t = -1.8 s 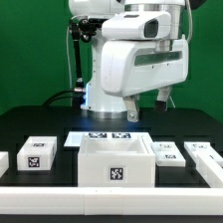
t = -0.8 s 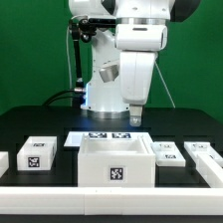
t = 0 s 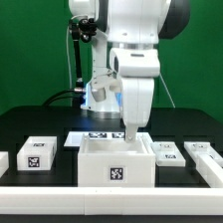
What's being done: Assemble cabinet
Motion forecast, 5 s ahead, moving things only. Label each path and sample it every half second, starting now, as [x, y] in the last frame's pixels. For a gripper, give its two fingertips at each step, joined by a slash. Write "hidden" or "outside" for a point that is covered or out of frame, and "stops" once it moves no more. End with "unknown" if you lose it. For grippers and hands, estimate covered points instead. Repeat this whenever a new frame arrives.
white cabinet body: [117, 163] [117, 163] [117, 163] [118, 163] [126, 166] [145, 170] [174, 172] [180, 173] stops
gripper: [129, 137]/[125, 126] [127, 151]/[123, 138] [126, 154]/[123, 144] [125, 149]/[125, 149] [125, 149]/[125, 149] [147, 156]/[146, 155] [181, 159]/[181, 159] [184, 161]/[183, 161] [187, 167]/[179, 156] [187, 168]/[177, 155] [186, 150]/[176, 139]

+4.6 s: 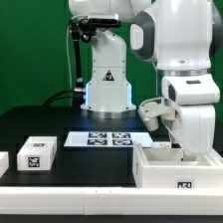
white cabinet door with handle: [205, 154] [205, 154] [205, 154] [205, 154] [205, 154] [205, 154] [205, 154] [205, 154] [205, 154] [207, 155] [204, 149]
gripper: [187, 168]/[177, 155] [186, 144]/[176, 134] [204, 134]/[195, 125] [204, 135]/[196, 127] [200, 142]/[194, 133] [197, 143]/[192, 133] [198, 143]/[193, 133] [208, 149]/[202, 139] [208, 153]/[203, 145] [205, 150]/[205, 149] [205, 150]/[205, 149]

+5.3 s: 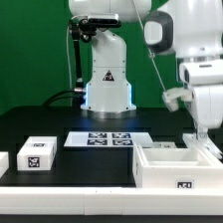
white cabinet door with handle: [202, 146] [192, 141] [182, 136] [176, 133] [176, 134] [179, 137] [180, 140] [183, 145] [186, 150] [191, 155] [193, 158]
gripper: [203, 141]/[202, 140] [184, 120]/[183, 119] [176, 127]/[175, 126] [176, 126]/[176, 125] [176, 127]/[176, 126] [179, 130]/[179, 129] [180, 132]/[180, 131] [185, 138]/[184, 138] [184, 141]/[184, 140] [191, 148]/[190, 147] [192, 149]/[191, 148]

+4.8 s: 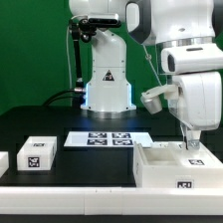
gripper: [192, 149]/[191, 148] [192, 150]/[191, 149] [196, 149]/[189, 141] [190, 128]/[183, 122] [179, 128]/[173, 122] [173, 129]/[170, 123] [177, 133]/[177, 127] [176, 139]/[170, 133] [172, 145]/[167, 137] [169, 153]/[165, 146] [167, 150]/[166, 149]

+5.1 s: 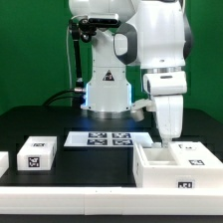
white cabinet body: [180, 173] [180, 173] [180, 163] [179, 169] [179, 171] stops
white cabinet door with handle: [193, 158] [193, 158] [194, 150] [191, 155] [191, 156] stops
white cabinet door with handle: [169, 155] [169, 155] [158, 136] [154, 141] [151, 140] [147, 132] [149, 132] [147, 131] [140, 133] [144, 131] [147, 131]
gripper: [167, 150]/[166, 149] [167, 150]/[166, 149] [156, 129]/[156, 129] [154, 138]/[154, 137] [149, 135]/[149, 134] [147, 126]/[147, 125] [149, 127]/[148, 126] [147, 125]/[146, 124] [137, 128]/[137, 127] [143, 126]/[142, 125] [145, 124]/[145, 123]

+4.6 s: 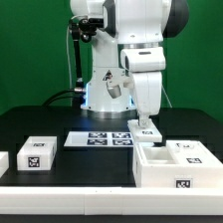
white cabinet door with handle: [145, 131] [147, 131] [149, 131] [149, 133] [149, 137] [150, 141] [153, 144] [156, 148] [159, 153] [161, 157] [161, 158]
gripper: [143, 126]/[142, 125] [147, 124]/[147, 123] [147, 126]/[146, 125] [146, 128]/[146, 127] [148, 131]/[147, 130] [145, 134]/[145, 133] [153, 141]/[152, 140] [151, 142]/[151, 141] [157, 149]/[156, 148] [158, 152]/[158, 151] [158, 138]/[156, 133]

